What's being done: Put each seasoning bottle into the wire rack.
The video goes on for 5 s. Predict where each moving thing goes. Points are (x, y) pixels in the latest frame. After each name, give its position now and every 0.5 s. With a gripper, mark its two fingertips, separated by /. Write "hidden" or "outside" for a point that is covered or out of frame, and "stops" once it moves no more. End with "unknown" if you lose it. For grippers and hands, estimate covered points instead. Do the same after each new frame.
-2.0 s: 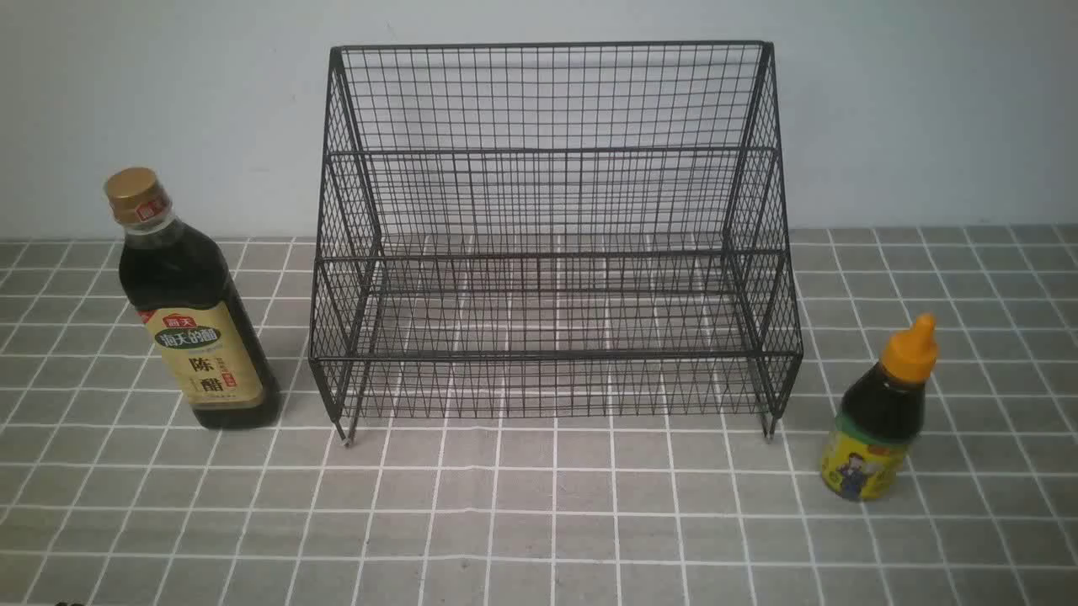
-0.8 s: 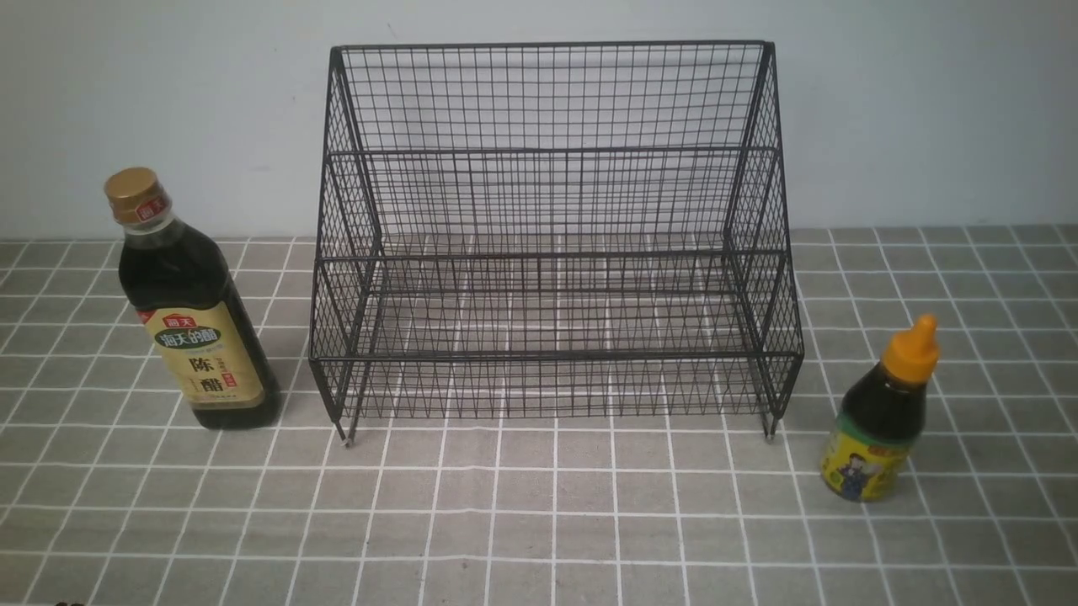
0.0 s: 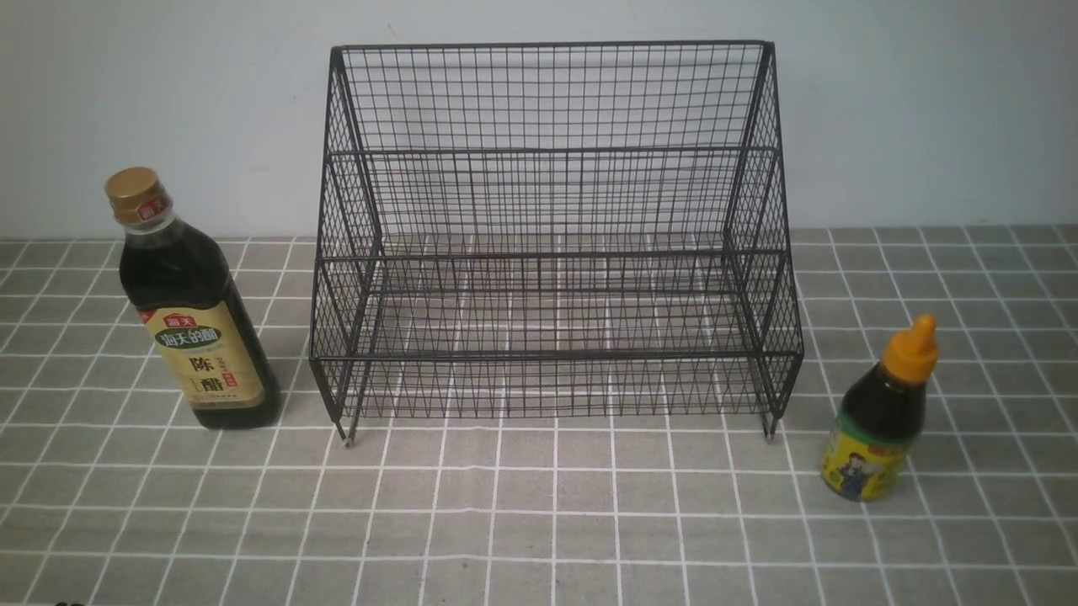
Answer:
small sauce bottle with orange cap: (878, 416) (878, 416) (878, 416) (910, 365) (803, 257) (731, 279) (718, 311) stops
robot's left gripper: outside outside outside outside outside outside outside outside outside outside/(13, 259) (0, 131)/(117, 120)
robot's right gripper: outside (949, 329)/(1029, 330) (886, 334)/(965, 324) (906, 352)/(946, 345) (837, 132)/(880, 115) (716, 224)/(751, 208) (701, 273)/(738, 255) (836, 146)/(915, 112) outside outside outside

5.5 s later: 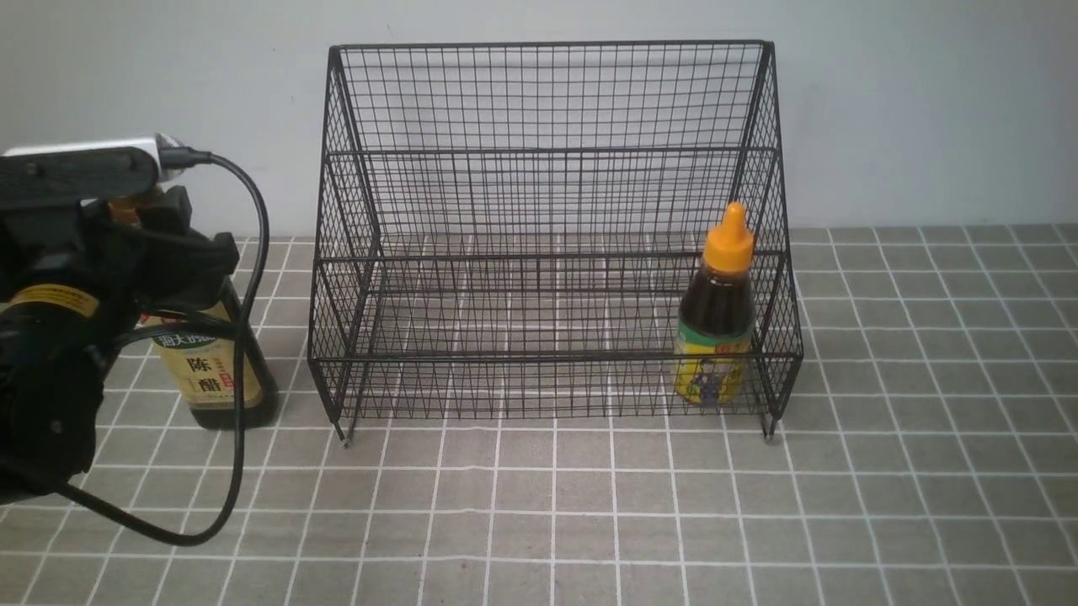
tall vinegar bottle with gold cap: (192, 306) (222, 185) (254, 56) (307, 102) (363, 160) (404, 201) (417, 209) stops
robot's left gripper: (86, 165)/(139, 158) outside/(49, 14) outside outside (322, 19)/(370, 14) (343, 29)/(410, 30) outside (312, 109)/(312, 109) (331, 398)/(331, 398) (227, 321)/(227, 321) outside

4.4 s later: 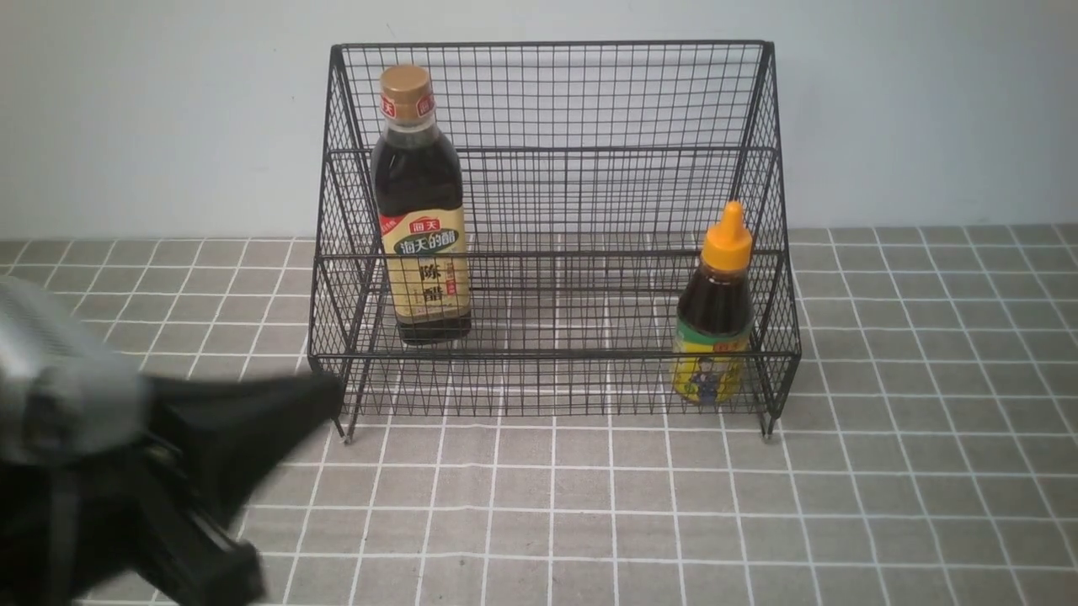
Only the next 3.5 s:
robot's left gripper: (273, 353)/(273, 353) outside (3, 595)/(3, 595) outside stops

